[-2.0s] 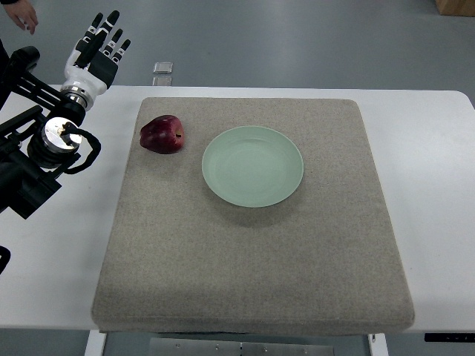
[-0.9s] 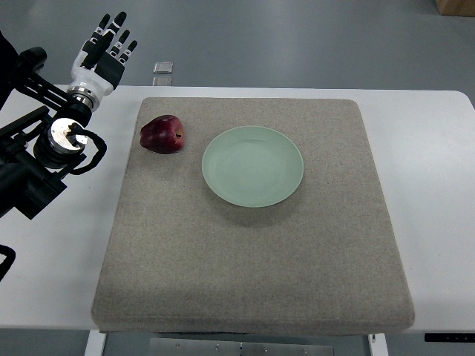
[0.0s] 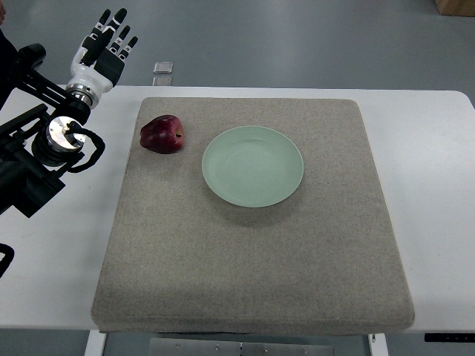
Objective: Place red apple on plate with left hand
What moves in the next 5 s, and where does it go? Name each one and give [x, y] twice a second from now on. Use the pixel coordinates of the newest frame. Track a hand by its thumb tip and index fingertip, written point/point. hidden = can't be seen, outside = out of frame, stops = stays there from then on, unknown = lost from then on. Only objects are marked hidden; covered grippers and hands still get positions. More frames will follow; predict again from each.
red apple: [163, 134] [163, 134] [163, 134] [163, 134] [163, 134] [163, 134] [163, 134] [163, 135] [163, 136] [166, 124] [205, 123]
black and white robot left hand: [124, 10]/[109, 10] [131, 10]/[114, 3] [169, 36]/[151, 1] [167, 77]/[170, 18] [161, 139]/[180, 82] [170, 146]/[191, 94] [170, 149]/[191, 99] [163, 154]/[186, 109] [163, 156]/[184, 123] [169, 145]/[188, 112] [206, 145]/[228, 112]

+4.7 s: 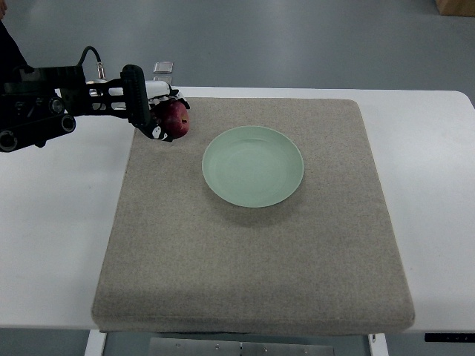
red apple: [168, 119] [229, 126] [259, 142] [250, 159] [247, 162] stops
black and white robot left hand: [171, 141]/[189, 108] [228, 148]/[253, 115] [256, 163]/[285, 132] [247, 181]/[276, 152] [246, 183]/[280, 147] [249, 182]/[289, 136] outside outside [108, 0]/[92, 0] [111, 0]/[94, 0] [115, 6]/[99, 9]

